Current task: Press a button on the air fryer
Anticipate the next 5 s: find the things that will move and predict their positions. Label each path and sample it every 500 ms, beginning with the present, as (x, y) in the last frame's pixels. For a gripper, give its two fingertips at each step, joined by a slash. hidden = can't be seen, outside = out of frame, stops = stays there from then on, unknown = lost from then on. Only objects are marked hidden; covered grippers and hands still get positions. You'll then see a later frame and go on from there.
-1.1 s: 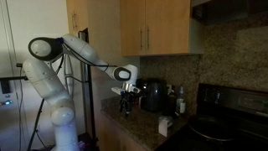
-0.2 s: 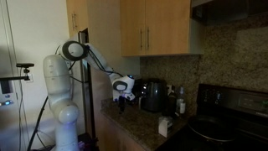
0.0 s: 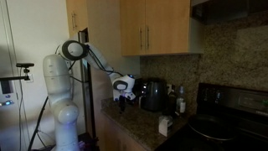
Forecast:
gripper: (121, 113)/(120, 107) (123, 110)/(125, 103) (126, 110)/(127, 103) (136, 112)/(139, 103) (140, 111)/(143, 102) (145, 102)/(146, 93) (139, 99)/(140, 90) (134, 101)/(135, 94) (136, 97)/(138, 89) (136, 97)/(139, 90) (138, 100)/(141, 92)

